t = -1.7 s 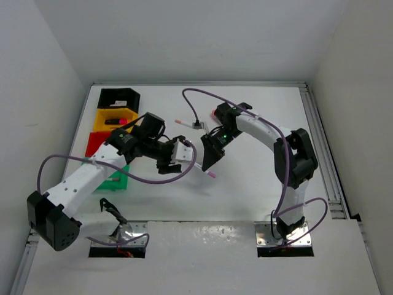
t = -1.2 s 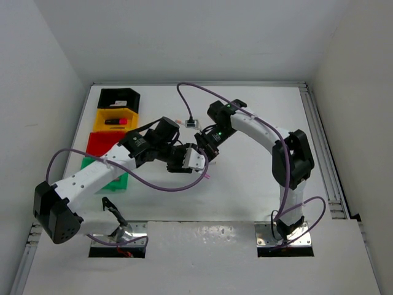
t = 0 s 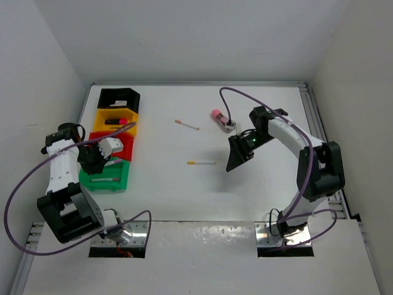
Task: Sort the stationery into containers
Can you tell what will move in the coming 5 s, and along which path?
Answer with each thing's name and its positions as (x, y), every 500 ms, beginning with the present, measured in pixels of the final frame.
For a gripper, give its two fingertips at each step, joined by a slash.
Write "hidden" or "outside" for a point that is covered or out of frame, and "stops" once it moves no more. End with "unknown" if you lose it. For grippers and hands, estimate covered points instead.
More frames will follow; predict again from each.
white marker with purple-pink cap: (109, 164) (105, 166) (106, 173) (107, 176) (107, 176) (107, 176) (107, 176) (107, 176) (107, 176) (107, 176) (106, 180)
white marker with yellow cap: (201, 163) (201, 163) (201, 163) (201, 163) (201, 162) (199, 152) (173, 122) (166, 131) (124, 141) (102, 157) (105, 167)
robot's left gripper: (101, 169)/(102, 171) (97, 171)/(98, 174) (89, 149)/(95, 159) (101, 138)/(108, 148) (107, 135)/(114, 145) (116, 138)/(129, 148) (149, 125)/(158, 131) (165, 117)/(167, 118) (134, 106)/(136, 107) (108, 159)/(109, 161) (102, 154)/(109, 164)
robot's right gripper: (227, 170)/(231, 168) (226, 162)/(232, 156) (222, 161)/(226, 152) (214, 166)/(215, 156) (208, 160)/(208, 156) (206, 157)/(206, 156) (178, 127)/(179, 126) (171, 138)/(171, 138) (194, 130)/(198, 126) (207, 135)/(212, 130) (201, 127)/(206, 122)

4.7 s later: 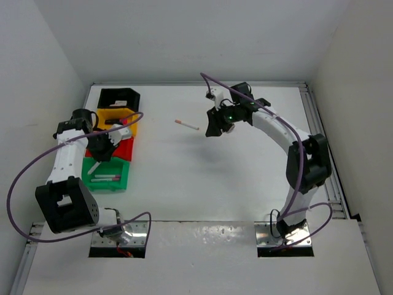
white marker with yellow cap: (98, 163) (109, 169) stops
white marker with salmon-orange cap: (187, 125) (187, 125) (187, 125) (187, 125) (187, 125) (187, 125) (187, 139) (181, 139) (173, 137) (163, 146) (151, 149)
robot's left gripper: (108, 158)/(109, 160) (100, 143)/(109, 156) (106, 138)/(116, 151) (109, 139)/(118, 152) (109, 137)/(119, 151) (109, 136)/(119, 150) (108, 133)/(119, 147) (142, 150)/(154, 157) (153, 139)/(163, 139) (156, 134)/(161, 132) (154, 128)/(155, 128)
robot's right gripper: (206, 135)/(211, 129) (197, 123)/(201, 118) (193, 131)/(195, 127) (194, 130)/(196, 126) (192, 125)/(195, 118) (192, 127)/(192, 125) (193, 139)/(194, 139) (193, 141)/(194, 141) (177, 140)/(178, 140) (167, 146)/(168, 146) (166, 145)/(170, 143)

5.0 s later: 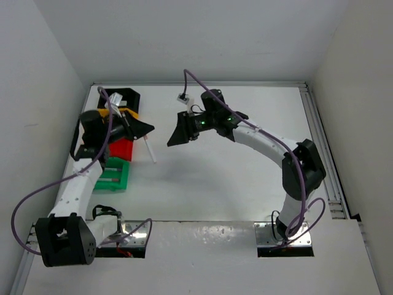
white marker with salmon-orange cap: (150, 149) (108, 163) (100, 171) (107, 175) (108, 173) stops
clear tube with pink cap: hidden (223, 120) (223, 120) (223, 120) (223, 121) (222, 122) (206, 125) (178, 111) (167, 118) (161, 123) (157, 123)
robot's left gripper: (153, 126)/(154, 126) (119, 146)/(120, 148) (114, 158)/(115, 160) (109, 146)/(118, 162) (113, 138)/(125, 153) (118, 135)/(130, 147) (132, 136)/(142, 139) (145, 119)/(153, 119) (149, 114)/(156, 114) (157, 117)/(163, 117) (158, 117)/(162, 117)
robot's right gripper: (168, 143)/(172, 141) (202, 143)/(207, 140) (209, 140)/(216, 137) (221, 118)/(231, 111) (223, 122)/(236, 114) (224, 128)/(231, 123) (205, 127)/(212, 124) (176, 120)/(178, 121) (166, 128)/(167, 129) (160, 129)/(162, 131) (157, 133)/(159, 134)

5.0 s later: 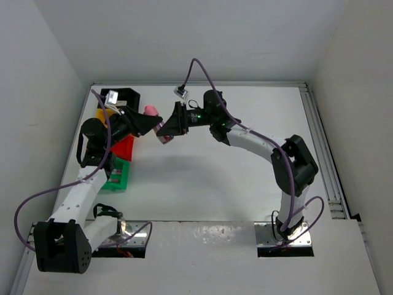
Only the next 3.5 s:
clear tube with pink cap: (158, 125) (132, 118) (109, 136) (108, 136) (109, 139) (110, 142) (111, 146) (111, 146)
robot's left gripper: (158, 117)/(162, 117) (114, 98)/(123, 105) (112, 129)/(117, 137) (110, 133)/(114, 141) (111, 137)/(114, 145) (109, 118)/(116, 133) (121, 90)/(136, 107) unknown
robot's right gripper: (157, 133)/(159, 134) (193, 121)/(199, 121) (201, 135)/(207, 134) (201, 136)/(207, 135) (201, 135)/(207, 134) (202, 135)/(208, 134) (218, 129)/(229, 126) unknown

